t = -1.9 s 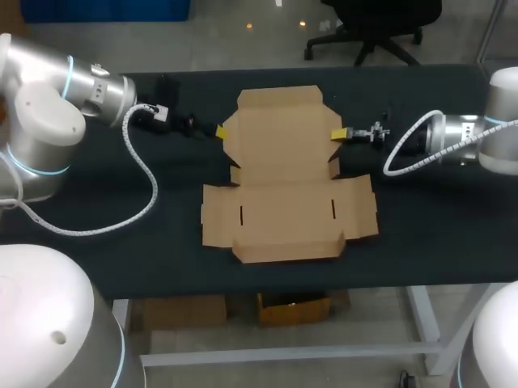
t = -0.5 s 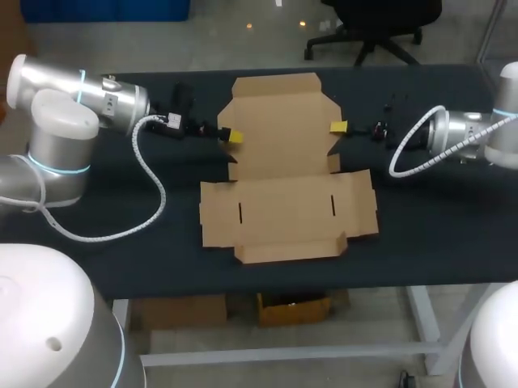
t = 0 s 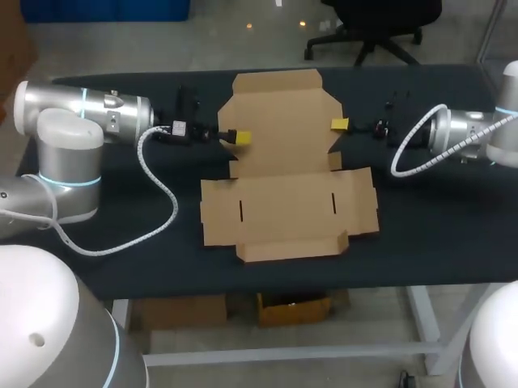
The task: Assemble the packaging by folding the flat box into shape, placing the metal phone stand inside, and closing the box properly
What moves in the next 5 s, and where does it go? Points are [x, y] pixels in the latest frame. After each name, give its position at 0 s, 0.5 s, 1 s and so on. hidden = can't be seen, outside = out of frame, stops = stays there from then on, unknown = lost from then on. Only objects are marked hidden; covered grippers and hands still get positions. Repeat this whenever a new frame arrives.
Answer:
brown cardboard box: [287, 171] [286, 169] [284, 167] [284, 166] [284, 164] [285, 162] [286, 160] [288, 155] [291, 150] stops
robot's left gripper: [238, 133] [245, 128] [251, 128] [254, 126] [254, 126] [254, 126] [256, 123] [260, 118] [264, 115] stops
robot's right gripper: [338, 125] [337, 124] [336, 122] [337, 122] [337, 122] [341, 120] [353, 120] [370, 129] [385, 142] [392, 154] [392, 152]

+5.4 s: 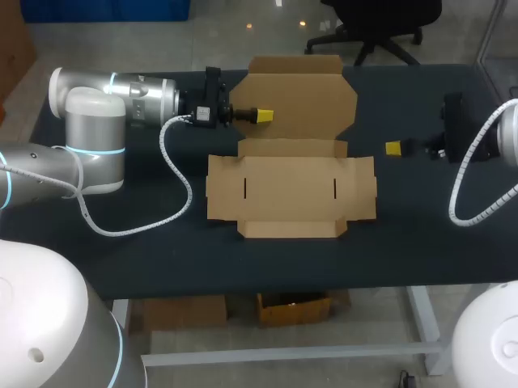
brown cardboard box: [293, 149] [298, 144] [304, 139] [307, 134] [306, 126] [307, 119] [309, 120] stops
robot's left gripper: [266, 113] [271, 107] [276, 103] [282, 99] [280, 91] [280, 85] [284, 86] [285, 90] stops
robot's right gripper: [395, 148] [416, 172] [427, 181] [426, 188] [429, 196] [431, 200] [433, 205] [426, 209] [402, 196] [377, 195] [375, 194]

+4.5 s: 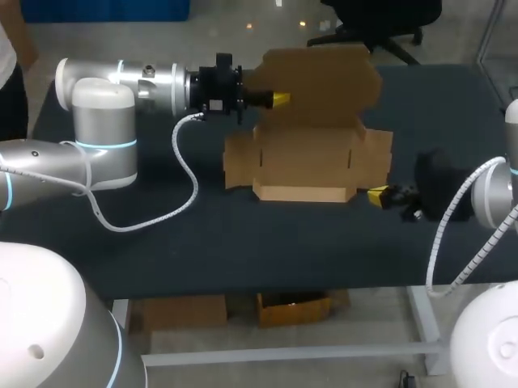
robot's right gripper: [377, 195] [375, 194] [358, 197] [336, 199] [321, 202] [312, 198] [305, 197] stops

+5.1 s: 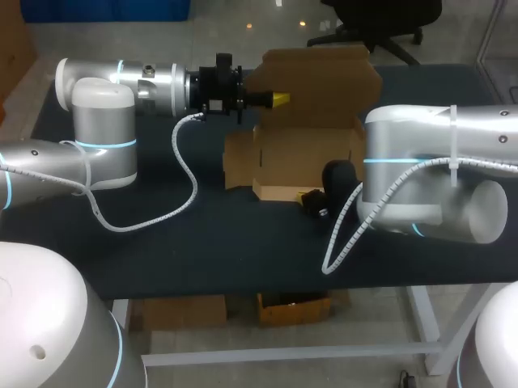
brown cardboard box: [309, 123] [309, 129] [309, 134] [309, 139] [310, 142] stops
robot's left gripper: [282, 93] [278, 103] [280, 113] [279, 121] [281, 128] [282, 132] stops

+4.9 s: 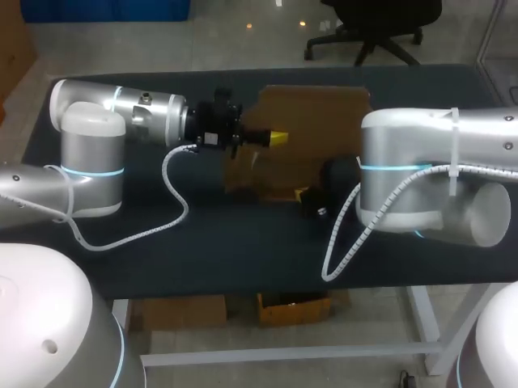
robot's right gripper: [303, 193] [312, 202] [324, 209] [349, 208] [373, 200] [384, 197] [400, 202] [412, 199] [413, 191] [405, 181] [396, 175]

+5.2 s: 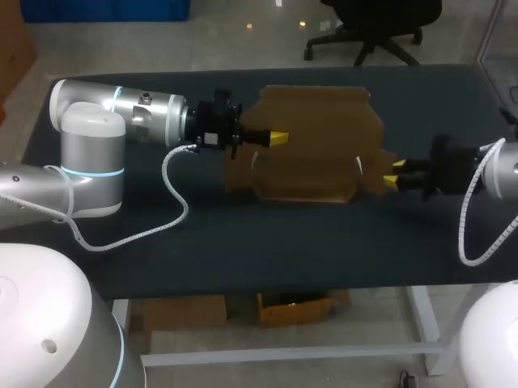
robot's right gripper: [394, 173] [386, 168] [382, 169] [383, 172] [383, 175] [382, 177] [382, 181] [379, 182] [378, 184] [376, 184] [374, 187]

